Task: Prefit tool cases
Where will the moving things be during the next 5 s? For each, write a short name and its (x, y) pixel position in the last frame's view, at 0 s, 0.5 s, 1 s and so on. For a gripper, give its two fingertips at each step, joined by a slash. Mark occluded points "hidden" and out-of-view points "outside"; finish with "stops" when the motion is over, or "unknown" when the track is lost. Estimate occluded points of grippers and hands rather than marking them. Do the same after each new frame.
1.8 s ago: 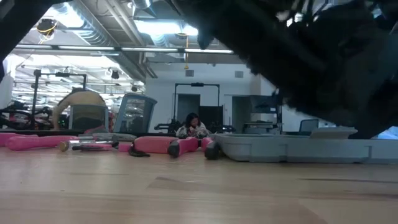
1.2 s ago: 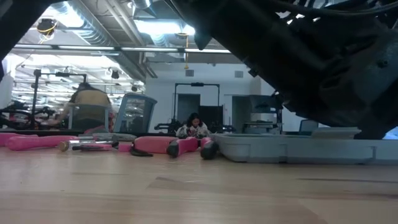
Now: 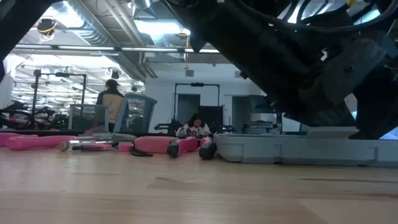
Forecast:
robot's left gripper: (354, 136)/(354, 136) (348, 145)/(348, 145) (349, 144)/(349, 144) (364, 114)/(364, 114) (366, 158)/(366, 158) (361, 143)/(361, 143) (362, 93)/(362, 93) (267, 94)/(267, 94) (208, 64)/(208, 64) (156, 76)/(156, 76) (187, 96)/(193, 88)
robot's right gripper: (359, 147)/(359, 147) (344, 127)/(344, 127) (380, 139)/(380, 139) (373, 138)/(373, 138) (374, 154)/(374, 154) (366, 150)/(366, 150) (350, 136)/(350, 136) (338, 96)/(341, 101) (309, 40)/(311, 48) (260, 41)/(263, 46) (284, 75)/(288, 76)

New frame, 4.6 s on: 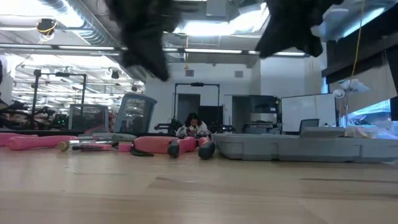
gray plastic tool case: (305, 146) (305, 146) (305, 146) (305, 146) (305, 146) (305, 145) (303, 141) (301, 136) (302, 140) (302, 140) (304, 143)
robot's left gripper: (169, 80)/(170, 78) (192, 98)/(200, 89) (200, 101)/(210, 91) (194, 117)/(206, 109) (187, 102)/(188, 101) (200, 125)/(200, 125) (213, 134)/(213, 134) (239, 119)/(239, 119) (224, 76)/(224, 76) (272, 96)/(272, 96) (264, 136)/(264, 136)
robot's right gripper: (257, 53)/(260, 58) (295, 79)/(300, 80) (315, 82)/(318, 82) (336, 103)/(337, 103) (341, 103)/(341, 103) (310, 134)/(310, 134) (315, 139)/(315, 139) (359, 143)/(359, 143) (341, 105)/(341, 105) (301, 124)/(301, 124) (321, 143)/(321, 143)

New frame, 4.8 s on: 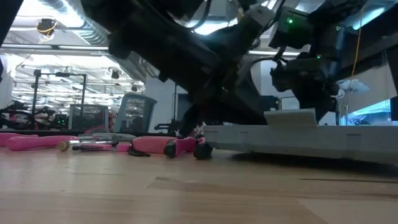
gray plastic tool case: (302, 140) (307, 148) (320, 149) (328, 148) (327, 148) (327, 148) (327, 148) (334, 149) (339, 149) stops
pink and black pliers: (189, 147) (183, 146) (181, 146) (181, 146) (181, 146) (181, 146) (179, 146) (197, 133) (221, 105) (266, 75) (315, 71)
pink tape measure: (154, 145) (149, 145) (147, 144) stops
clear tester screwdriver with brass cap: (93, 146) (89, 146) (88, 146) (88, 146) (88, 146) (88, 146) (86, 146) (84, 146) stops
robot's left gripper: (274, 125)/(274, 125) (252, 143)/(252, 143) (259, 130)/(259, 130) (265, 82)/(265, 82) (187, 118)/(190, 116) (194, 125)/(210, 115) (187, 159)/(208, 153) (204, 158)/(208, 157) (220, 102)/(223, 100) (286, 45)/(289, 39) (332, 52)/(333, 48)
robot's right gripper: (303, 135)/(303, 135) (357, 155)/(357, 155) (383, 156)/(383, 156) (360, 133)/(360, 133) (330, 112)/(330, 112) (329, 111)/(329, 111) (332, 112)/(332, 112) (328, 110)/(328, 110) (328, 90)/(328, 90) (342, 87)/(342, 87) (336, 81)/(336, 81)

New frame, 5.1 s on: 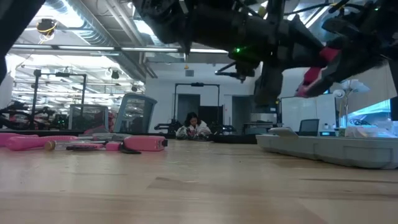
gray plastic tool case: (339, 149) (339, 149) (339, 149) (335, 149) (328, 150) (328, 150) (327, 150) (330, 150) (330, 150) (335, 151) (333, 150)
pink and black pliers: (317, 71) (323, 67) (320, 78) (319, 78) (284, 84) (286, 76) (289, 69) (287, 72) (287, 88) (310, 120) (310, 133)
robot's left gripper: (330, 53)/(331, 49) (339, 48)/(340, 44) (334, 61)/(337, 56) (332, 62)/(335, 58) (301, 71)/(304, 67) (305, 48)/(306, 44) (304, 51)/(307, 46) (302, 59)/(305, 54) (306, 73)/(310, 68) (325, 107)/(328, 103) (315, 115)/(326, 96)
robot's right gripper: (336, 81)/(336, 81) (357, 91)/(357, 91) (390, 118)/(390, 118) (397, 155)/(397, 155) (377, 149)/(377, 149) (394, 144)/(394, 144) outside (386, 142)/(386, 142) (376, 102)/(376, 102) (378, 80)/(378, 80) (378, 80)/(378, 80)

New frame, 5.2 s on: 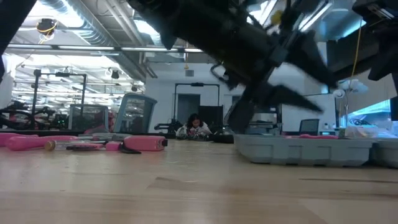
robot's left gripper: (322, 103)/(334, 82) (220, 57)/(220, 57) (113, 90)/(113, 90) (159, 102)/(159, 102) (159, 116)/(147, 115) (157, 127)/(141, 125) (162, 139)/(148, 139) (143, 126)/(130, 122) (166, 119)/(157, 115) (157, 120)/(150, 116) (163, 119)/(154, 117)
robot's right gripper: (374, 80)/(374, 80) (341, 55)/(341, 55) (266, 73)/(266, 73) (265, 52)/(265, 52) (286, 65)/(287, 71) (285, 79)/(287, 87) (283, 81)/(285, 88) (279, 81)/(282, 87) (278, 81)/(281, 86) (273, 83)/(277, 87) (271, 84)/(276, 87)

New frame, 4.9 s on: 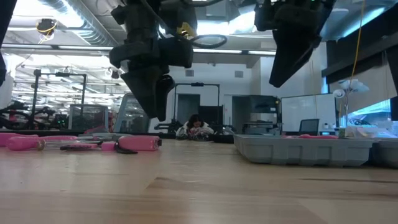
pink tape measure: (139, 143) (139, 143) (138, 144) (136, 144) (127, 145) (130, 145) (127, 144) (121, 142) stops
clear tester screwdriver with brass cap: (75, 145) (75, 145) (75, 145) (75, 145) (72, 145) (72, 145) (69, 145) (61, 145) (54, 145) stops
robot's left gripper: (162, 120)/(153, 117) (149, 129)/(140, 125) (150, 134)/(139, 132) (149, 142)/(137, 140) (138, 154)/(122, 148) (144, 153)/(130, 147) (137, 150)/(128, 144) (139, 147)/(124, 140) (148, 131)/(126, 129) (144, 135)/(113, 138) (136, 141)/(107, 143)
robot's right gripper: (271, 84)/(276, 87) (272, 85)/(276, 87) (271, 85)/(276, 87) (278, 93)/(282, 93) (278, 93)/(281, 93) (278, 93)/(281, 93) (278, 93)/(280, 93) (278, 93)/(280, 92) (279, 93)/(281, 92) (278, 93)/(280, 92) (272, 91)/(276, 90)

